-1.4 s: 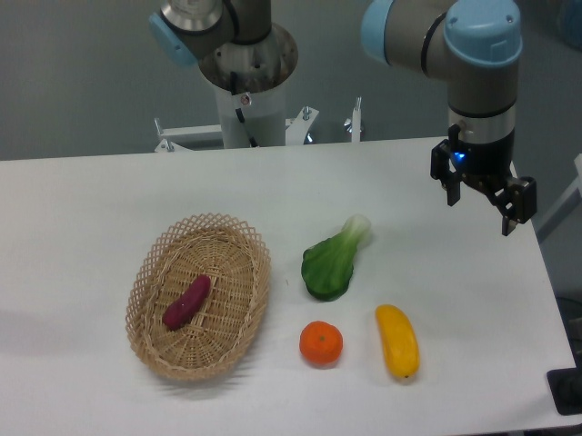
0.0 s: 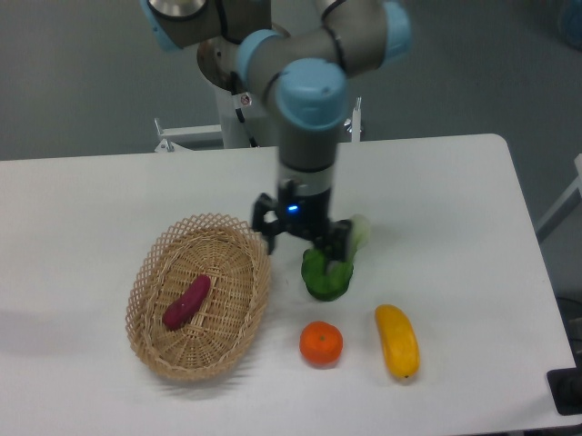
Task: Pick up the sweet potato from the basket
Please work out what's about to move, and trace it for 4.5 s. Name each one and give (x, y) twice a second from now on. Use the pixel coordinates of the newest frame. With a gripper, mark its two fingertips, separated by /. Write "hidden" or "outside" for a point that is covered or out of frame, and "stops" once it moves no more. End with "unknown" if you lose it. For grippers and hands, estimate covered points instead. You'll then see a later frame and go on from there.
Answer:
purple sweet potato: (186, 302) (186, 302) (186, 302) (186, 303) (188, 305) (194, 310) (258, 315) (379, 289) (479, 253) (495, 249)
gripper: (328, 269)/(276, 252) (233, 299)/(191, 272) (209, 314)/(172, 286) (211, 310)/(174, 283) (202, 308)/(191, 299) (200, 309)/(194, 304) (260, 308)/(254, 304) (399, 291)/(391, 286) (498, 250)/(489, 246) (511, 248)/(502, 244)

